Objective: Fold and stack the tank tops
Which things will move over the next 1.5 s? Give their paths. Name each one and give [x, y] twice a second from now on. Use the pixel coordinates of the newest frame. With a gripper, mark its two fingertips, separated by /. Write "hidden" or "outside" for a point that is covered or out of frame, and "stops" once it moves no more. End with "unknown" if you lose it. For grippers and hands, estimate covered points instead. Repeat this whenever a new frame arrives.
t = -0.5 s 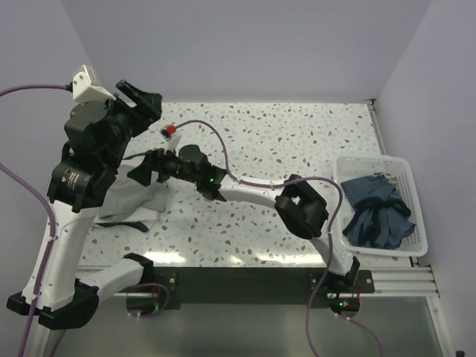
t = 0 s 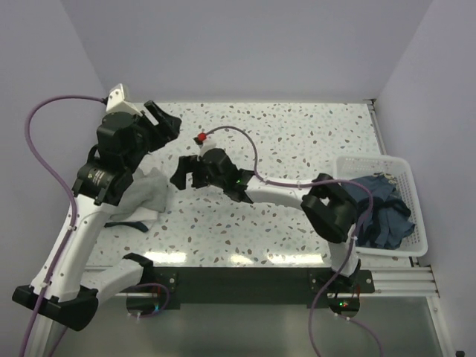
robot's left gripper: [160, 129]/[179, 120] [201, 167]/[219, 164] [208, 181]/[226, 180] [208, 180]/[226, 179]
robot's right gripper: [172, 179]/[191, 174] [236, 173]/[260, 170] [281, 188]/[308, 188] [283, 191]/[310, 191]

